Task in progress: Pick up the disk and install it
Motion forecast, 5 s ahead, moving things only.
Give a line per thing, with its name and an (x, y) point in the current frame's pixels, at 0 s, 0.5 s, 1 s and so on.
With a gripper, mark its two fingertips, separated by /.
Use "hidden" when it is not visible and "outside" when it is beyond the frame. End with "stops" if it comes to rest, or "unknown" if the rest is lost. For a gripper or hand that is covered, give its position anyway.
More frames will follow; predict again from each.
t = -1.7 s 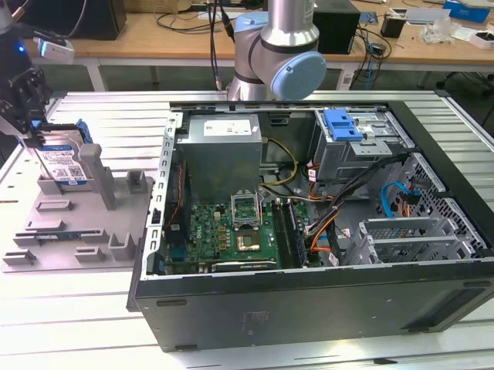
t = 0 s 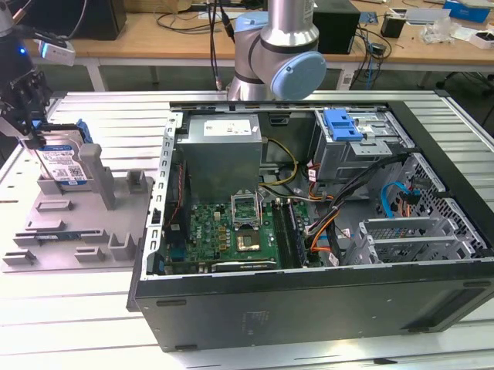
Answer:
hard disk in blue caddy: (66, 157) (66, 157) (66, 157) (66, 157) (66, 157) (65, 156) (63, 152) (61, 147) (58, 142) (54, 137) (51, 130)
gripper: (46, 133)/(38, 146) (46, 135)/(39, 145) (45, 136)/(39, 145) (46, 136)/(39, 145) (45, 135)/(39, 145) (44, 133)/(38, 142) (42, 130)/(36, 139) (40, 125)/(33, 134) (37, 120)/(30, 129) (34, 113)/(26, 122) (30, 107)/(23, 116)

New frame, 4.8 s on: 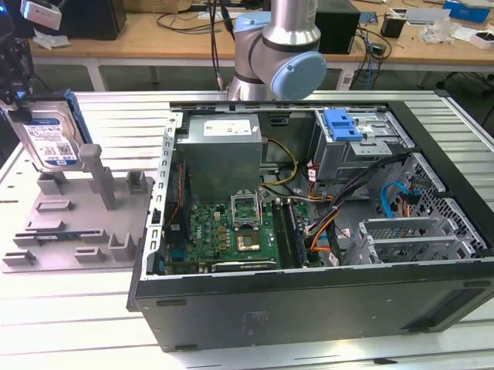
hard disk in blue caddy: (52, 133) (49, 126) (46, 119) (42, 111) (39, 104) (36, 98) (34, 92) (32, 87) (29, 82) (27, 75) (26, 69)
gripper: (31, 109)/(24, 118) (28, 103)/(20, 112) (24, 95)/(16, 104) (19, 86)/(11, 94) (13, 74)/(4, 83) (8, 65)/outside (3, 55)/outside (1, 52)/outside (0, 51)/outside outside outside

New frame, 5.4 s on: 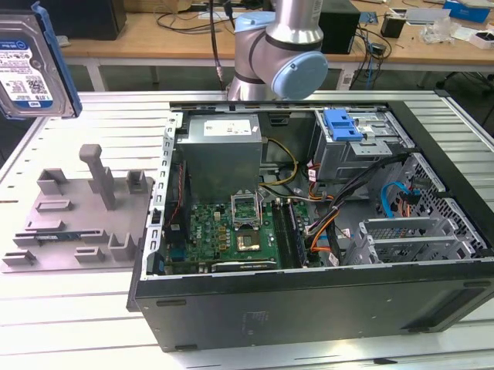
hard disk in blue caddy: (26, 64) (39, 65) (49, 67) (58, 69) (68, 71) (79, 73) (91, 75) (106, 78) (124, 81) (147, 85) (172, 90)
gripper: outside (6, 32)/outside (18, 34)/(7, 42) (28, 36)/(18, 44) (40, 38)/(31, 46) (52, 39)/(43, 48) (65, 41)/(56, 51) (77, 43)/(69, 53) (95, 45)/(88, 56) (124, 51)/(119, 62) (149, 55)/(145, 67)

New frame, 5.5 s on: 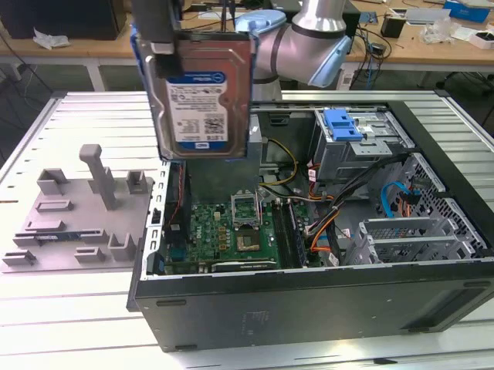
hard disk in blue caddy: (198, 95) (223, 103) (248, 111) (273, 120) (298, 128) (308, 131) stops
gripper: (178, 62)/(176, 74) (205, 69)/(204, 83) (233, 78)/(234, 92) (260, 86)/(263, 102) (283, 93)/(288, 110) stops

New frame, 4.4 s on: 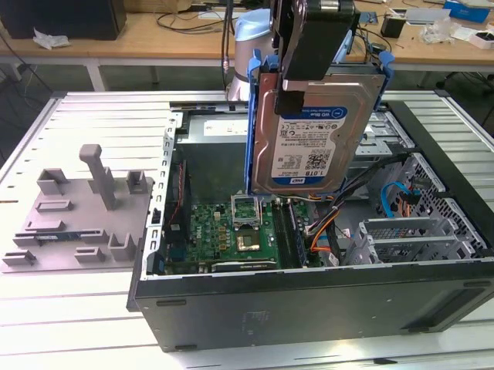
hard disk in blue caddy: (310, 130) (309, 130) (312, 130) (319, 131) (340, 134) (365, 138) (396, 141) (417, 143) (439, 145) (461, 149) (473, 158)
gripper: (286, 92)/(290, 109) (285, 92)/(290, 109) (286, 92)/(290, 109) (295, 93)/(300, 110) (311, 94)/(317, 111) (338, 100)/(346, 118) (370, 103)/(380, 121) (395, 105)/(407, 123) (420, 107)/(433, 126) (443, 112)/(458, 131) (455, 120)/(471, 139)

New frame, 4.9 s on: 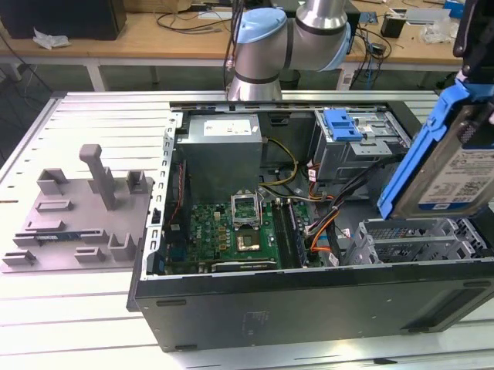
hard disk in blue caddy: (472, 156) (477, 162) (477, 166) (475, 166) (469, 161) (467, 159) (466, 159) (465, 160) stops
gripper: (451, 117)/(467, 136) (460, 126)/(476, 146) (457, 130)/(473, 150) (454, 130)/(470, 150) (449, 128)/(464, 147) (445, 125)/(460, 144) (443, 125)/(457, 144) (441, 128)/(455, 146) stops

